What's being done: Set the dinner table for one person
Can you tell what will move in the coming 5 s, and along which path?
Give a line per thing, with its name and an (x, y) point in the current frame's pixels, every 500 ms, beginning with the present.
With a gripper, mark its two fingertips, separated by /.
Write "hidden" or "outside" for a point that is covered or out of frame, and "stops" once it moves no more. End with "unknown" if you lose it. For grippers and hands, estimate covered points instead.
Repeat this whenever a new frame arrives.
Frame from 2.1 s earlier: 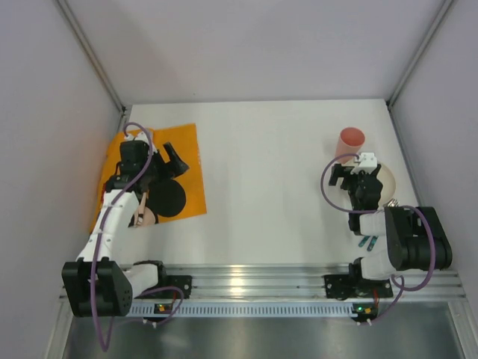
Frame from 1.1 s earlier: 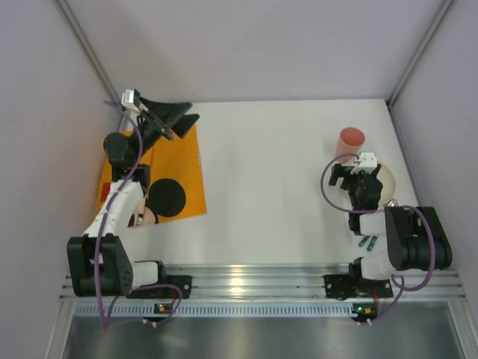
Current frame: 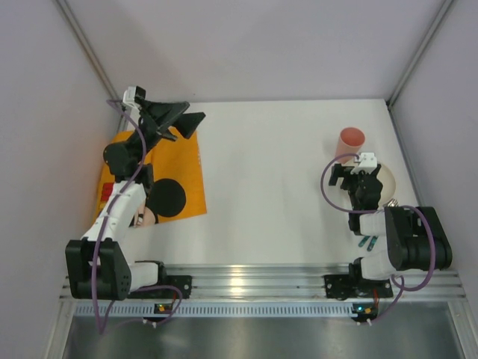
orange Mickey Mouse placemat: (146, 177) (146, 177) (147, 177) (148, 177) (150, 177) (179, 183) (219, 194) (230, 199) stops
robot's left gripper: (203, 112)/(187, 102) (200, 136)/(208, 122) (190, 180)/(213, 173) (187, 197)/(209, 194) (202, 195)/(203, 195) (251, 196)/(251, 196) (285, 210)/(285, 210) (295, 222)/(316, 233) (271, 185)/(297, 196) (200, 178)/(227, 175) (203, 176)/(230, 172)
robot's right gripper: (334, 166)/(360, 166) (334, 166)/(360, 166) (334, 166)/(360, 166) (334, 166)/(360, 166) (334, 166)/(360, 166) (334, 166)/(360, 166) (334, 166)/(360, 166) (334, 165)/(360, 165) (334, 164)/(360, 164) (334, 165)/(360, 165) (322, 126)/(348, 121)

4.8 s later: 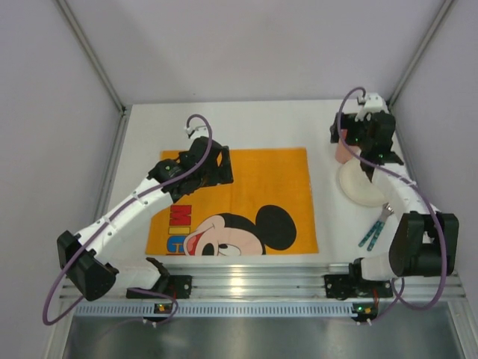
pink cup: (349, 145) (349, 145) (349, 145) (349, 145) (349, 145) (350, 144) (313, 145) (285, 153) (284, 160) stops
robot's left gripper: (202, 177)/(229, 174) (199, 175)/(226, 172) (189, 178)/(216, 172) (182, 186)/(209, 179) (191, 186)/(217, 180) (193, 187)/(219, 181) (196, 188)/(222, 183) (186, 190)/(211, 184) (183, 193)/(209, 188) (186, 196)/(212, 192) (185, 196)/(211, 193)
robot's right gripper: (331, 129)/(357, 127) (330, 129)/(355, 134) (328, 122)/(349, 136) (346, 129)/(368, 142) (359, 140)/(378, 152) (360, 152)/(362, 153) (315, 138)/(316, 138) (297, 162)/(298, 162) (282, 153)/(307, 157) (331, 147)/(358, 157) (334, 170)/(349, 175)

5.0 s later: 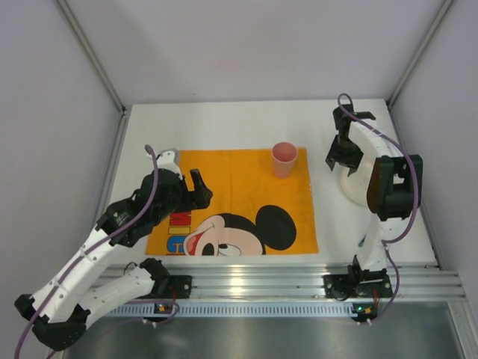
cream plate: (367, 182) (368, 183) (359, 179) (342, 179) (340, 198) (339, 206) (329, 218) (320, 216) (275, 203) (233, 191) (232, 199)
robot's left gripper: (185, 196)/(211, 193) (183, 198)/(209, 194) (197, 186)/(223, 185) (256, 178)/(281, 185) (289, 197)/(313, 212) (304, 194)/(324, 206) (310, 195)/(313, 196) (308, 194)/(311, 196) (301, 184)/(304, 186) (211, 182)/(214, 182) (209, 193)/(212, 192)
robot's right gripper: (334, 170)/(349, 175) (343, 177)/(346, 178) (336, 164)/(336, 164) (322, 162)/(323, 162) (321, 177)/(322, 177) (320, 183)/(321, 183) (313, 191)/(313, 191) (310, 185)/(314, 191) (316, 156)/(337, 178) (325, 154)/(352, 172) (356, 178)/(382, 196)

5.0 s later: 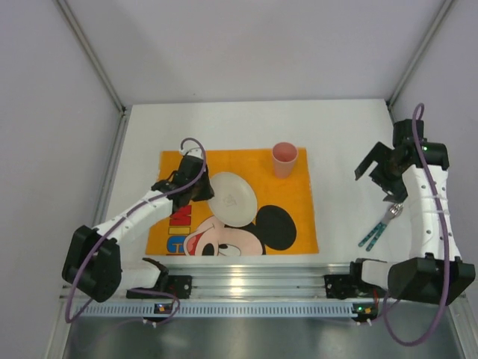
teal-handled fork: (379, 224) (379, 224) (379, 224) (368, 214) (346, 194) (331, 181) (331, 182) (331, 182) (332, 185) stops
teal-handled spoon: (383, 227) (383, 227) (383, 227) (372, 215) (350, 194) (337, 180) (337, 180) stops
robot's left gripper: (210, 193)/(212, 193) (202, 206)/(225, 203) (202, 204)/(225, 200) (199, 203)/(222, 199) (198, 200)/(221, 194) (199, 198)/(222, 192) (198, 197)/(221, 192) (196, 198)/(219, 193) (195, 198)/(219, 193) (198, 195)/(221, 189) (200, 194)/(223, 188)
robot's right gripper: (359, 180)/(385, 199) (384, 214)/(401, 234) (378, 224)/(388, 236) (375, 222)/(379, 226) (333, 184)/(338, 186) (326, 179)/(344, 186) (317, 179)/(330, 184) (319, 179)/(332, 185) (322, 182)/(335, 188) (327, 180)/(338, 186) (329, 180)/(334, 182)

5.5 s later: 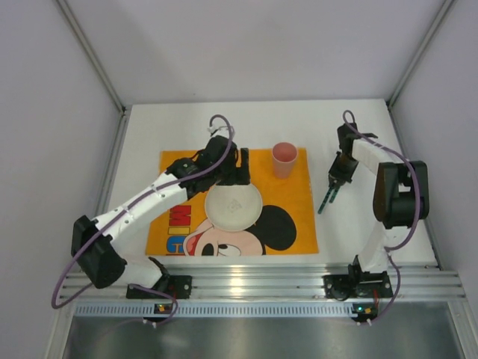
teal-handled fork: (331, 189) (324, 193) (328, 199) (329, 202) (308, 217) (283, 222) (278, 228) (278, 229) (284, 220) (242, 175) (198, 179)
robot's left gripper: (223, 176)/(248, 176) (287, 200)/(306, 215) (310, 220)/(315, 227) (307, 225)/(309, 227) (305, 214)/(306, 214) (268, 195)/(275, 200) (269, 229)/(277, 237) (274, 234)/(280, 239) (279, 234)/(279, 235) (252, 164)/(253, 164) (185, 196)/(185, 196)
robot's right gripper: (332, 186)/(333, 187) (323, 193)/(324, 193) (325, 203)/(326, 204) (324, 206)/(325, 207) (323, 150)/(347, 168) (331, 152)/(355, 170) (329, 177)/(353, 196) (329, 181)/(354, 199) (328, 182)/(354, 199) (330, 182)/(356, 199) (327, 189)/(353, 205)

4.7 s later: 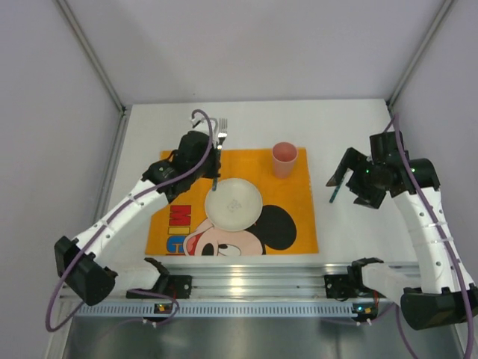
teal-handled fork: (219, 154) (195, 185) (192, 196) stops
teal-handled spoon: (341, 179) (341, 179) (341, 179) (340, 179) (341, 178) (332, 192) (298, 214) (274, 213) (269, 209) stops
robot's left gripper: (218, 165)/(219, 165) (187, 198)/(189, 198) (188, 205)/(194, 204) (180, 204)/(202, 202) (176, 193)/(198, 190) (172, 192)/(197, 188) (172, 193)/(197, 189) (173, 195)/(198, 191) (173, 195)/(198, 191) (173, 195)/(198, 191) (165, 193)/(191, 187)
robot's right gripper: (329, 185)/(355, 201) (325, 191)/(351, 206) (333, 187)/(356, 202) (335, 172)/(355, 184) (341, 179)/(342, 179) (346, 169)/(347, 170) (297, 218)/(298, 218) (271, 208)/(272, 208) (266, 204)/(274, 204) (259, 206)/(274, 206) (258, 181)/(287, 176)

